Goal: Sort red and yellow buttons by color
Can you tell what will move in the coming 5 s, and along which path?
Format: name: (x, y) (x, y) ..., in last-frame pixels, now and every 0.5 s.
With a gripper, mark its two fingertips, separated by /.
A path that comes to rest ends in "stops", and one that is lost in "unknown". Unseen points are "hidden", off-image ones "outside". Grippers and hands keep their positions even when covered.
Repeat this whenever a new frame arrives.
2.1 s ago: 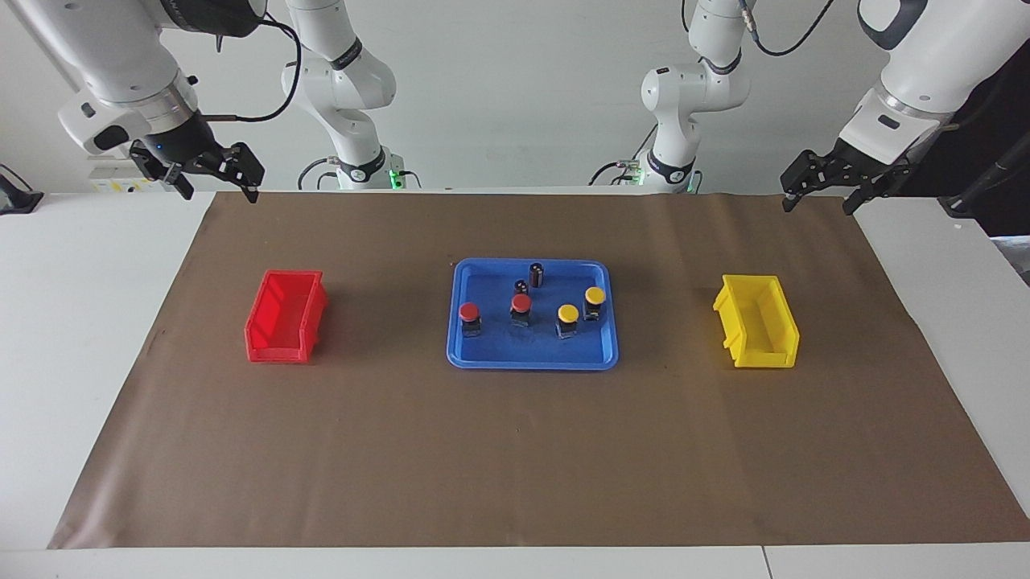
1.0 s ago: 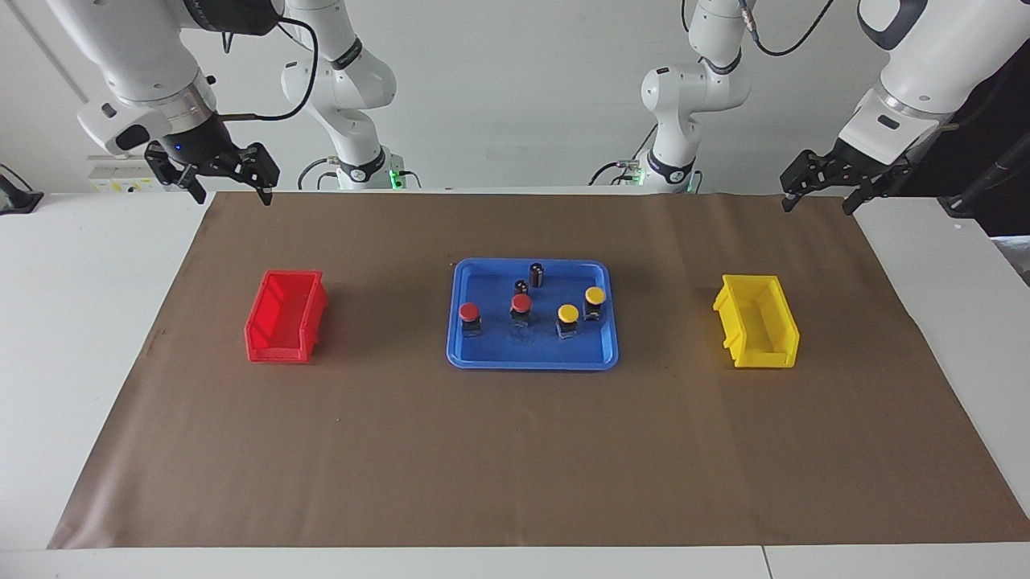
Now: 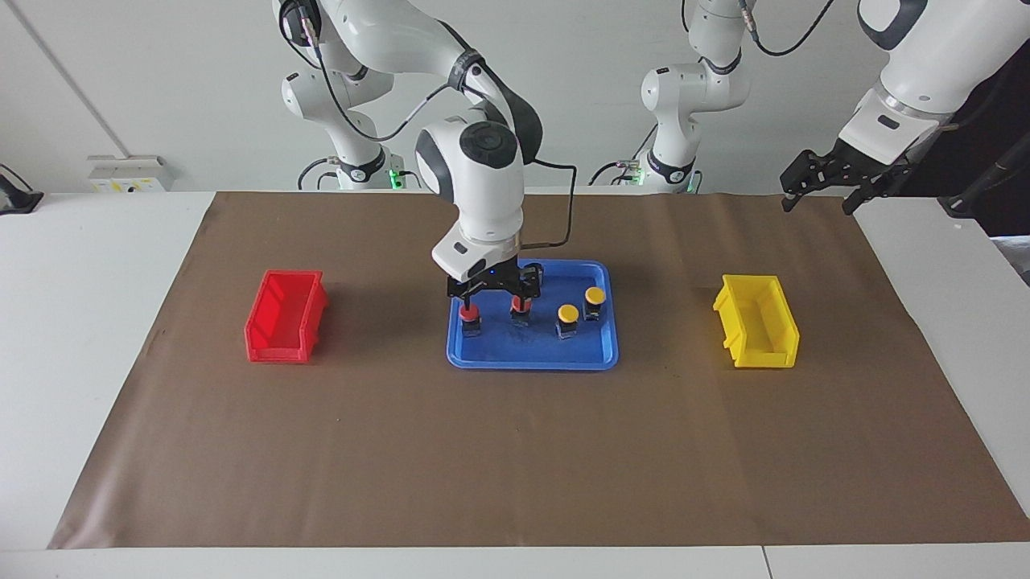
red push button: (470, 318) (470, 318) (470, 318) (470, 318) (464, 313) (335, 280) (282, 280) (287, 291) stops
robot's left gripper: (790, 207)/(846, 209) (790, 207)/(846, 209) (790, 207)/(846, 209) (790, 207)/(846, 209) (789, 207)/(846, 209) (777, 207)/(833, 210) (654, 255)/(700, 250) (592, 285)/(631, 278) (580, 298)/(617, 290) (580, 302)/(614, 295) (589, 299)/(607, 295)
robot's right gripper: (469, 308)/(519, 309) (445, 316)/(492, 317) (450, 314)/(488, 314) (459, 316)/(485, 316) (459, 310)/(479, 310) (309, 274)/(331, 270) (270, 278)/(290, 273) (274, 290)/(294, 285) (270, 295)/(299, 289) (243, 280)/(291, 267) (293, 265)/(345, 257)

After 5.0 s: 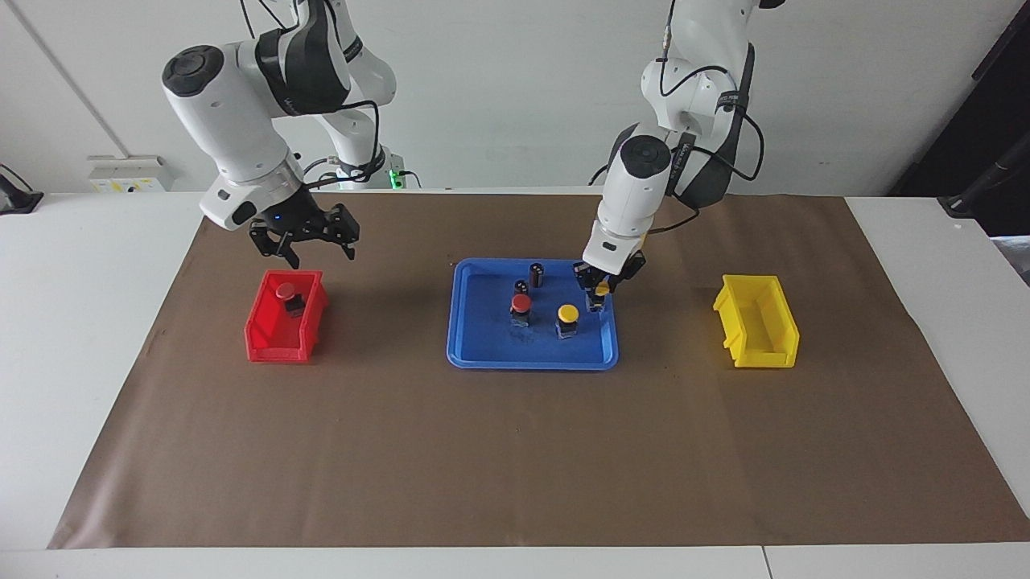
red push button: (520, 310) (520, 310) (520, 310) (520, 310) (520, 310) (518, 306) (383, 304) (296, 316) (276, 320) stops
yellow push button: (597, 296) (674, 262) (768, 273) (764, 289) (751, 295) stops
robot's left gripper: (591, 296)/(608, 291) (684, 253)/(704, 251) (768, 269)/(787, 267) (763, 287)/(781, 285) (747, 293)/(765, 290) (741, 298)/(767, 294) (762, 283)/(795, 279) (738, 247)/(787, 239) (586, 302)/(630, 294) (553, 316)/(594, 308) (553, 319)/(589, 311)
robot's right gripper: (301, 265)/(353, 257) (459, 273)/(510, 273) (503, 305)/(549, 307) (503, 310)/(543, 312) (507, 314)/(535, 315) (504, 310)/(524, 311) (370, 305)/(394, 302) (268, 321)/(290, 315) (262, 326)/(284, 319) (267, 327)/(287, 320) (271, 328)/(291, 322)

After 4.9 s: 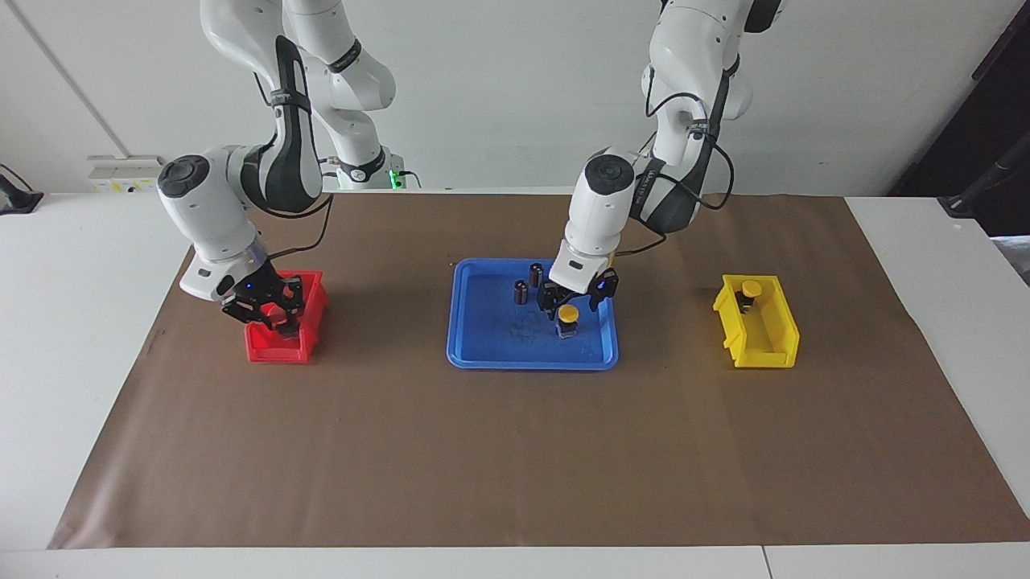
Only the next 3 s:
yellow push button: (566, 320) (575, 321) (682, 308) (789, 294) (770, 316) (765, 329) (762, 332)
robot's left gripper: (551, 318)/(591, 310) (562, 320)/(580, 316) (620, 297)/(639, 292) (789, 288)/(810, 287) (769, 311)/(789, 310) (761, 328)/(780, 327) (757, 333)/(776, 332)
robot's right gripper: (270, 328)/(290, 322) (274, 328)/(294, 321) (268, 326)/(294, 318) (232, 310)/(280, 294) (201, 223)/(261, 217) (176, 208)/(238, 208) (195, 209)/(258, 207)

